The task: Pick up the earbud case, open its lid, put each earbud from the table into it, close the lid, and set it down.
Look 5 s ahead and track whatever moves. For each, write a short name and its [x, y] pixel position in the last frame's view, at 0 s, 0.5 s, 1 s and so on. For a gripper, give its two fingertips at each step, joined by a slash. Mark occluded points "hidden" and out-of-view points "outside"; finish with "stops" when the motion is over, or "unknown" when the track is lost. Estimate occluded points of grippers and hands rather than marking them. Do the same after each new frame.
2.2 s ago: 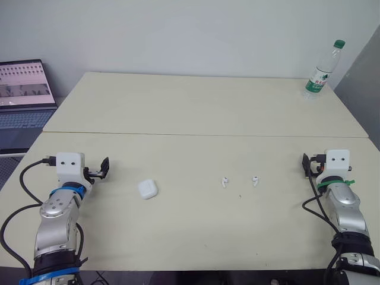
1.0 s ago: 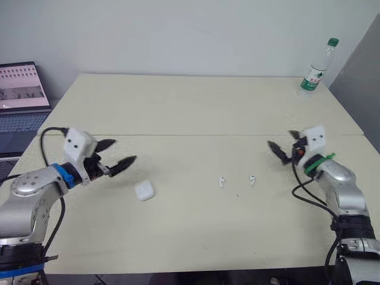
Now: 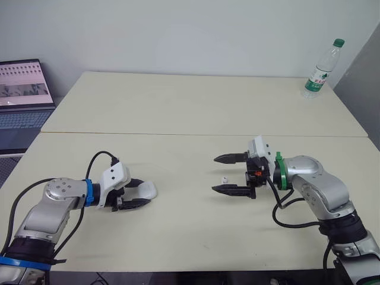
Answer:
white earbud case: [147, 189] [161, 167] [174, 145] [180, 135] [189, 135] [191, 138] [184, 142] [181, 142] [180, 140] [180, 138] [178, 133]
left gripper: [151, 201]/[144, 182] [162, 179]/[159, 158] [173, 158]/[173, 134] [181, 149]/[180, 124] [180, 146]/[175, 115] [179, 145]/[175, 115] [180, 147]/[180, 125] [180, 147]/[181, 130] [180, 146]/[179, 131] [180, 144]/[177, 133] [180, 140]/[174, 131]
right gripper: [211, 188]/[213, 160] [193, 170]/[200, 149] [174, 152]/[186, 138] [170, 143]/[182, 134] [181, 142]/[191, 134] [185, 145]/[193, 135] [180, 148]/[187, 137] [178, 148]/[186, 134] [179, 146]/[189, 127] [181, 143]/[192, 119] [190, 152]/[202, 129]

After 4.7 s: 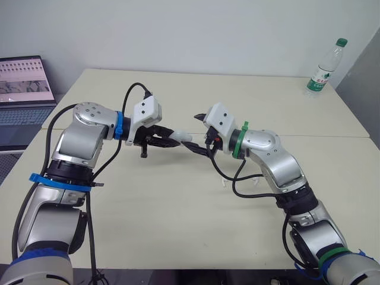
white earbud case: [180, 137] [177, 131] [174, 124] [169, 119] [166, 116] [166, 115] [166, 115] [170, 113] stops
white earbud: [224, 182] [224, 182] [224, 182] [224, 182] [224, 182] [223, 180] [223, 179] [292, 191] [335, 199] hidden hidden
left gripper: [180, 144]/[176, 133] [179, 138]/[173, 129] [178, 131]/[169, 125] [175, 126]/[164, 122] [172, 124]/[161, 119] [172, 122]/[161, 118] [172, 122]/[161, 118] [176, 120]/[164, 117] [178, 121]/[167, 118] stops
right gripper: [181, 142]/[194, 116] [196, 158]/[208, 138] [212, 174]/[222, 159] [222, 184]/[232, 174] [217, 187]/[227, 177] [213, 185]/[221, 175] [217, 180]/[221, 175] [286, 195]/[287, 189] [330, 203]/[329, 196] [337, 205]/[335, 192] [338, 205]/[337, 194]

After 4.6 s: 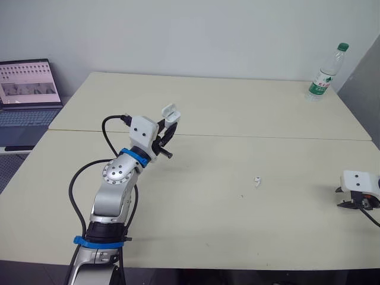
white earbud case: [171, 115] [171, 116] [170, 117] [174, 116] [184, 112] [188, 112] [191, 112] stops
white earbud: hidden hidden hidden [305, 176] [209, 113] hidden hidden hidden [189, 115] stops
white earbud: [256, 181] [256, 181] [256, 181] [256, 181] [256, 181] [256, 181] [256, 181] [256, 181] [256, 181] [257, 180] [278, 189]
left gripper: [177, 122]/[166, 119] [176, 123]/[166, 119] [176, 124]/[165, 120] [180, 123]/[169, 119] [191, 119]/[180, 116] [195, 119]/[184, 116] [197, 120]/[186, 116] stops
right gripper: [337, 205]/[335, 191] [339, 205]/[337, 194] [341, 206]/[339, 198] [303, 180]/[303, 174] [204, 114]/[209, 110] [186, 105]/[193, 100] [187, 110]/[196, 104] [196, 122]/[207, 116] [237, 166]/[247, 159] [252, 182]/[262, 175] [272, 190]/[278, 184]

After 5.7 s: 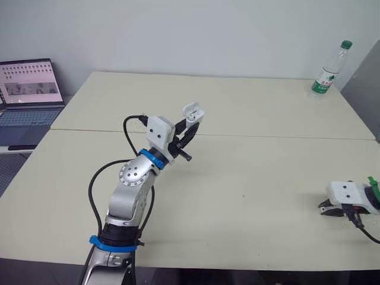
white earbud case: [194, 115] [192, 116] [191, 118] [190, 119] [190, 119] [194, 117] [197, 116] [200, 115] [203, 116] [205, 117] [206, 117]
white earbud: [192, 117] [191, 119] [190, 120] [189, 121] [189, 121] [192, 120] [196, 118] [199, 118] [201, 119] [203, 119] [204, 120]
white earbud: [324, 209] [339, 211] [355, 213] [364, 214] [363, 214] [306, 171] [250, 127] [216, 101] [215, 103] [215, 107] [214, 111]
left gripper: [199, 122]/[188, 118] [198, 124]/[186, 120] [197, 125]/[185, 121] [197, 126]/[185, 122] [197, 126]/[185, 122] [200, 125]/[188, 121] [204, 124]/[192, 120] [207, 124]/[194, 120] [209, 125]/[197, 120] [211, 125]/[199, 121] [212, 126]/[200, 122]
right gripper: [321, 214]/[318, 207] [336, 218]/[332, 207] [352, 222]/[346, 208] [361, 222]/[356, 209] [362, 219]/[359, 211] [304, 174]/[305, 167] [245, 130]/[250, 123] [210, 105]/[217, 97] [209, 106]/[216, 98] [210, 110]/[217, 102] [209, 115]/[217, 105]

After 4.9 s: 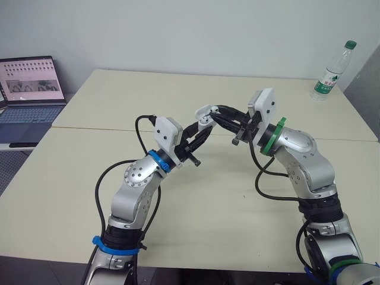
white earbud case: [206, 117] [205, 118] [206, 119] [207, 120] [208, 120] [208, 120] [209, 121] [208, 121] [207, 122] [200, 124] [191, 129]
white earbud: [204, 120] [204, 120] [205, 121] [205, 122] [205, 122] [205, 123] [207, 124] [206, 124] [205, 124] [198, 126] [189, 131]
white earbud: [214, 110] [215, 113] [215, 115] [216, 116] [216, 117] [216, 117] [218, 119] [218, 124] [230, 144] [269, 188] [270, 181]
left gripper: [213, 126]/[200, 122] [211, 127]/[199, 123] [212, 128]/[200, 123] [213, 128]/[200, 124] [213, 129]/[201, 124] [213, 129]/[200, 124] [214, 130]/[202, 125] [214, 130]/[201, 126] [212, 131]/[200, 126] [205, 132]/[193, 128] [197, 136]/[185, 133]
right gripper: [210, 113]/[216, 106] [207, 121]/[218, 105] [214, 117]/[222, 106] [221, 113]/[225, 108] [224, 116]/[226, 113] [224, 122]/[225, 120] [222, 120]/[224, 118] [218, 116]/[220, 114] [217, 113]/[219, 111] [237, 126]/[243, 119] [264, 161]/[270, 141]

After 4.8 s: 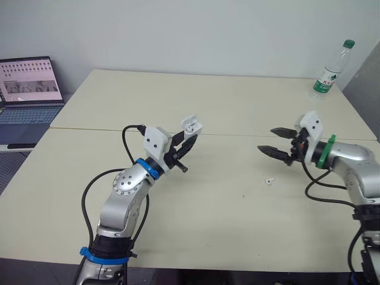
white earbud case: [191, 126] [190, 132] [189, 132] [189, 132] [190, 129] [190, 131] [191, 132] [195, 132] [195, 132] [197, 134] [197, 135]
white earbud: [190, 129] [188, 135] [188, 134] [187, 134] [188, 132] [189, 133] [189, 135] [194, 135] [194, 135] [195, 136] [196, 138]
white earbud: [270, 181] [270, 181] [270, 181] [270, 181] [268, 181] [268, 179] [310, 195] [346, 205] [353, 203] stops
left gripper: [198, 134]/[185, 131] [195, 140]/[183, 136] [195, 139]/[183, 136] [195, 139]/[183, 135] [196, 137]/[184, 133] [196, 138]/[184, 134] [197, 140]/[184, 136] [201, 140]/[189, 136] [201, 140]/[189, 136] [203, 141]/[190, 138] [203, 142]/[191, 138]
right gripper: [257, 147]/[270, 131] [274, 183]/[269, 157] [271, 185]/[266, 164] [268, 186]/[262, 172] [264, 186]/[259, 172] [264, 184]/[261, 178] [307, 199]/[305, 192] [342, 208]/[340, 202] [346, 208]/[344, 194] [349, 210]/[347, 195] [348, 208]/[347, 197]

